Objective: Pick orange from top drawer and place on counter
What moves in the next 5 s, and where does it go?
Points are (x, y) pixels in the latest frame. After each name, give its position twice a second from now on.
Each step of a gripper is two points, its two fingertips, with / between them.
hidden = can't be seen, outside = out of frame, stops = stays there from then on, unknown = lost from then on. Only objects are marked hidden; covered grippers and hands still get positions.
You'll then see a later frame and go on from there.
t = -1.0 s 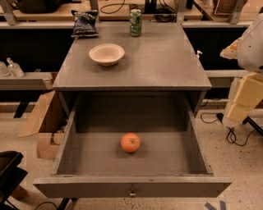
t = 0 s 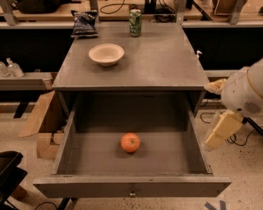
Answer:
orange: (131, 143) (131, 143) (131, 143) (131, 143) (131, 143) (130, 143) (129, 143) (129, 142) (128, 142) (138, 121) (147, 101)
robot gripper: (207, 148)/(205, 87) (182, 153)/(190, 99) (170, 147)/(185, 96) (159, 152)/(173, 102) (142, 158)/(154, 111) (131, 160)/(142, 118) (127, 157)/(135, 124) (123, 154)/(128, 130) (121, 153)/(126, 132) (131, 132)/(137, 111) (140, 112)/(145, 91)

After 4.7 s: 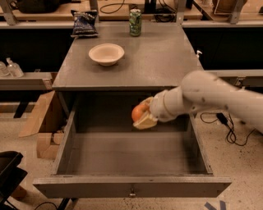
orange: (142, 114) (149, 95) (157, 75) (158, 58) (156, 59) (151, 68) (149, 71) (153, 67) (158, 62) (159, 59) (157, 61)
robot gripper: (135, 125)/(141, 104) (142, 105)/(148, 85) (150, 85)/(155, 67) (151, 67)/(157, 50) (148, 69)/(154, 52) (143, 77)/(149, 61) (141, 79)/(147, 64) (145, 75)/(151, 60) (148, 70)/(155, 55) (149, 67)/(157, 53) (147, 68)/(155, 54)

